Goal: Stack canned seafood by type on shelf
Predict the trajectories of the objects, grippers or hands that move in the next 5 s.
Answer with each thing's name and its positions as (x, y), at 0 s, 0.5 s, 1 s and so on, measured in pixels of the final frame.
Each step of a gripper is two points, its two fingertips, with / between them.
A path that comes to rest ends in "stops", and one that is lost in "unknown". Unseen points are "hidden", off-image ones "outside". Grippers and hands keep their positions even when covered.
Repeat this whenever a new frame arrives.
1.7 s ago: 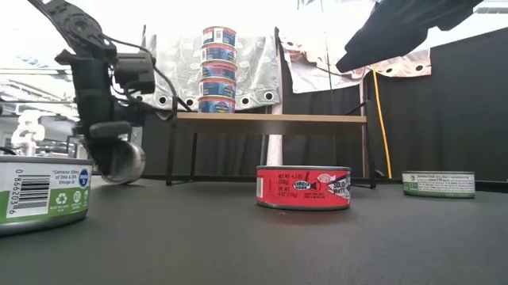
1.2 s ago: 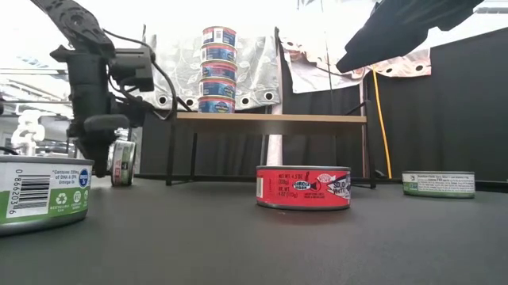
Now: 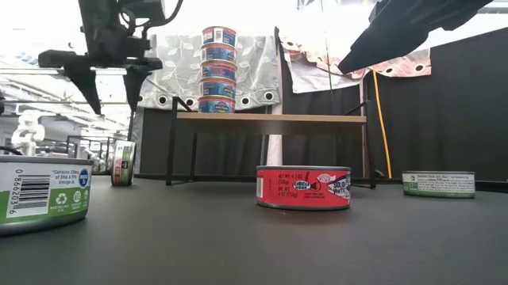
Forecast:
green and white tuna can: (123, 163) (124, 162) (126, 162) (120, 132) (111, 93) hidden hidden hidden hidden hidden hidden
left gripper: (99, 115)/(133, 112) (108, 132)/(136, 129) (116, 149)/(139, 146) (115, 123)/(133, 121) (109, 80)/(124, 78) outside outside outside outside outside outside
right gripper: (338, 66)/(343, 74) (338, 66)/(343, 73) (337, 66)/(342, 73) (320, 57)/(330, 66) (297, 44)/(314, 56) outside outside outside outside outside outside

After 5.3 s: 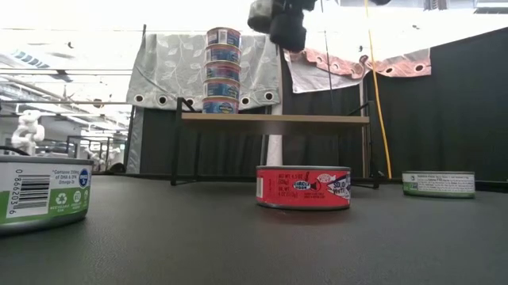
green and white tuna can: (266, 15) (263, 69) (266, 94) (270, 101) (271, 103) (271, 105) stops
left gripper: outside (179, 21)/(187, 5) (177, 22)/(185, 7) (174, 24)/(184, 12) (173, 26)/(183, 14) (172, 27)/(182, 16) (171, 28)/(181, 16) (170, 30)/(180, 19) (173, 55)/(177, 50) (172, 74)/(175, 71) (176, 85)/(179, 82)
right gripper: (267, 3)/(271, 25) (267, 54)/(264, 74) (269, 75)/(265, 96) (271, 82)/(269, 103) (268, 86)/(267, 106) (264, 90)/(261, 111) (266, 90)/(264, 111) (275, 75)/(272, 89) (345, 73)/(342, 82) (387, 105)/(385, 112) (376, 103)/(379, 110)

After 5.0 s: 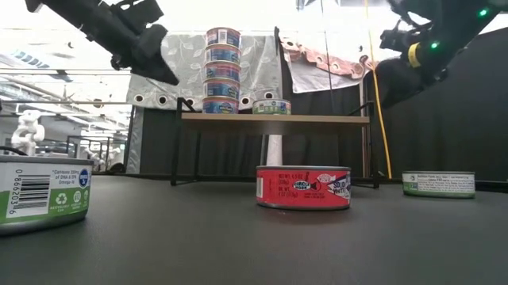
green and white tuna can: (438, 184) (438, 184) (438, 184) (438, 184) (438, 184) (438, 184) (438, 184) (448, 173) (454, 168) (462, 168) (469, 165)
left gripper: (176, 85)/(179, 82) (187, 77)/(190, 73) (182, 78)/(186, 73) (203, 47)/(205, 37) (219, 59)/(221, 47) (222, 63)/(224, 51) (224, 66)/(225, 54) (223, 69)/(225, 58) stops
right gripper: (376, 103)/(379, 110) (363, 117)/(370, 124) (362, 117)/(369, 124) (396, 140)/(399, 145) (461, 149)/(466, 153) (478, 162)/(485, 165) (472, 168)/(478, 172) (478, 174)/(485, 178) (485, 178)/(492, 181) (491, 189)/(498, 193) (499, 157)/(506, 165)

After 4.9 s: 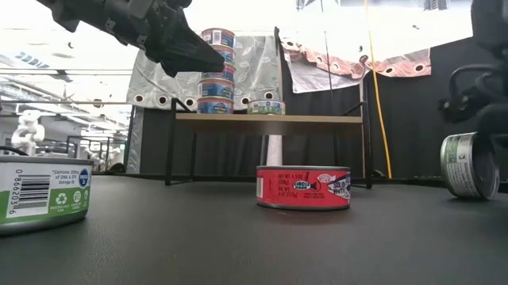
green and white tuna can: (469, 165) (469, 165) (469, 165) (482, 176) (495, 186) (495, 186) (495, 186) (495, 186) (495, 186) (499, 181) (506, 162)
right gripper: (505, 179)/(506, 183) (473, 70)/(506, 91) (421, 97)/(471, 90) (429, 125)/(481, 122) (438, 153)/(490, 154) (506, 141)/(506, 144) (506, 151)/(506, 154) (506, 160)/(506, 163) (506, 169)/(506, 173) (506, 177)/(506, 180) outside

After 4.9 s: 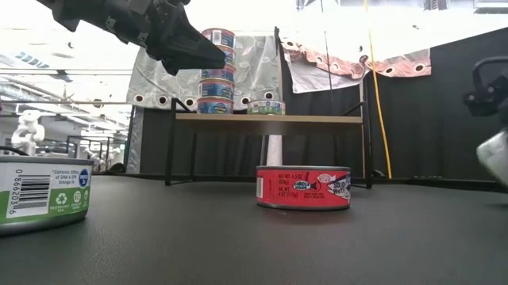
green and white tuna can: (506, 162) hidden hidden hidden hidden hidden (472, 117) hidden (275, 33) (270, 58) (264, 80)
left gripper: (224, 67)/(225, 55) (225, 64)/(227, 51) (227, 60)/(228, 47) (228, 58)/(229, 45) (228, 59)/(229, 45) (228, 59)/(229, 45) (227, 56)/(229, 42) outside outside outside outside
right gripper: outside outside outside (488, 100)/(506, 99) (498, 132)/(506, 130) (506, 148)/(506, 147) (464, 98)/(477, 92) outside (278, 21)/(291, 32) (272, 45)/(285, 55) (266, 67)/(280, 78)

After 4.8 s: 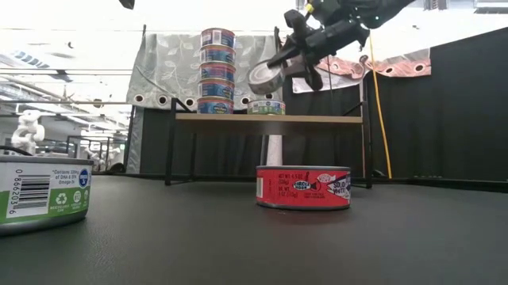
green and white tuna can: (266, 78) (262, 83) (260, 88) (261, 89) (264, 92) (267, 94) stops
right gripper: (268, 64)/(281, 74) (265, 72)/(278, 83) (263, 78)/(275, 90) (264, 79)/(275, 93) (267, 82)/(280, 100) (270, 85)/(285, 104) (275, 81)/(288, 100) (285, 68)/(296, 83) (286, 67)/(299, 73) (282, 95)/(289, 96) (281, 100)/(287, 100)

